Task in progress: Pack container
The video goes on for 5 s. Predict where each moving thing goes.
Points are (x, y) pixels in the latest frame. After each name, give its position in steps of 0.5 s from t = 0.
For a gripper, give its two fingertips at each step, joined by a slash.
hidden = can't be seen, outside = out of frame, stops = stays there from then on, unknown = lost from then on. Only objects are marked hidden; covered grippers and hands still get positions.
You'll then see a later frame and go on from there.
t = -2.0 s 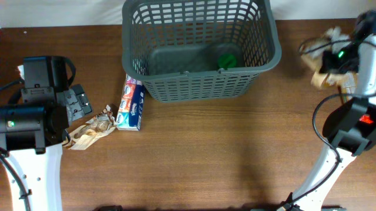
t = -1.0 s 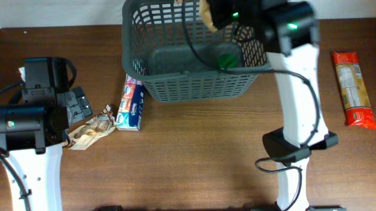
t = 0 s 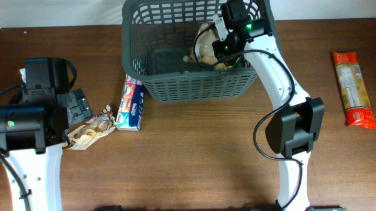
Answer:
tan snack bag: (208, 50) (221, 60) stops
robot's left gripper: (35, 122)/(76, 107) (35, 122)/(76, 107) (35, 123)/(76, 108) (35, 122)/(76, 107) (35, 122)/(76, 107) (35, 120)/(76, 104) (35, 119)/(76, 103) (38, 119)/(78, 104) (40, 119)/(80, 104) (43, 119)/(83, 103) (44, 120)/(83, 105)
robot's right gripper: (217, 54)/(228, 50) (213, 42)/(236, 33) (323, 2)/outside outside (361, 74)/outside (351, 94)/outside (348, 96)/outside (337, 97)/(366, 95) (341, 97)/(370, 96) (343, 96)/(372, 97) (341, 102)/(369, 103)

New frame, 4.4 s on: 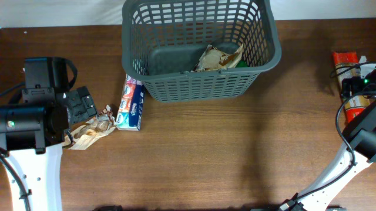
red-ended spaghetti packet: (354, 89) (353, 89) (353, 89) (352, 88) (356, 86) (344, 68) (308, 27) (247, 9) (189, 27) (192, 47) (193, 62)
robot's right gripper: (343, 96)/(372, 97) (340, 101)/(368, 102) (343, 104)/(370, 106) (341, 100)/(367, 103) (354, 101)/(357, 101) (350, 94)/(352, 95) outside (218, 3)/(220, 2) (214, 39)/(214, 37) (212, 56)/(213, 51) (205, 55)/(214, 28)

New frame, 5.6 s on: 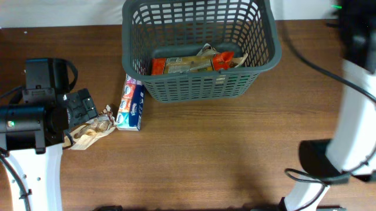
robot's left gripper: (44, 121)/(84, 106) (44, 118)/(84, 102) (60, 110)/(98, 99) (87, 93)/(119, 89) (100, 104)/(129, 102) (109, 112)/(136, 114) (115, 121)/(140, 122) (123, 115)/(149, 118) (120, 115)/(146, 117) stops
robot's right gripper: outside outside (370, 71)/outside (353, 87)/outside stops

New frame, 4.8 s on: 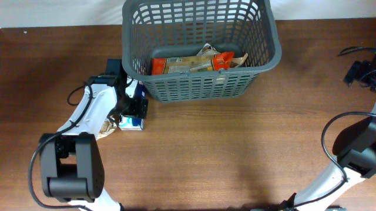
Kleenex tissue multipack: (133, 102) (133, 102) (133, 100) (130, 96) (125, 82) (115, 49) (98, 31) (110, 21) (166, 23) (199, 29) (196, 39)
robot's left gripper: (119, 112)/(144, 114) (121, 114)/(145, 116) (131, 115)/(137, 115) (133, 115)/(134, 115) (125, 111)/(126, 111) (121, 66)/(122, 66) (66, 53)/(67, 52) (136, 26)/(138, 26) (193, 36)/(194, 37) (189, 35)/(190, 36) (185, 41)/(190, 42)

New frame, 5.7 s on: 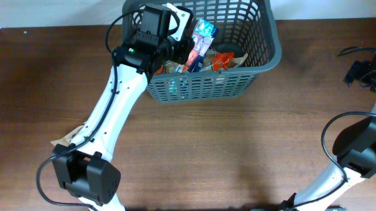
crumpled beige printed pouch: (90, 130) (90, 130) (90, 130) (90, 130) (90, 130) (90, 130) (90, 130) (90, 130) (89, 131) (81, 117) (117, 73)
robot's left gripper: (179, 39)/(192, 43) (63, 16)/(101, 16) (22, 104)/(57, 77) (58, 153)/(54, 115) (83, 141)/(73, 115) (92, 144)/(82, 120) (95, 146)/(85, 124) (92, 145)/(83, 125) (85, 135)/(85, 135) (77, 122)/(77, 122) outside

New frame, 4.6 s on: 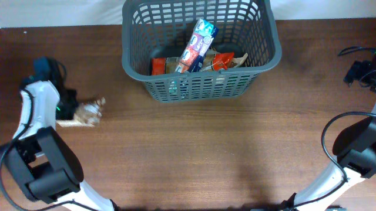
crumpled beige printed pouch: (79, 114) (123, 66) (173, 18) (173, 32) (170, 49) (170, 53) stops
robot's left gripper: (71, 113)/(71, 113) outside outside (189, 3)/(190, 3) (176, 20)/(184, 21) (155, 16)/(186, 21) (95, 75)/(135, 77) (67, 156)/(111, 155) outside (72, 198)/(107, 193) (82, 140)/(119, 138)

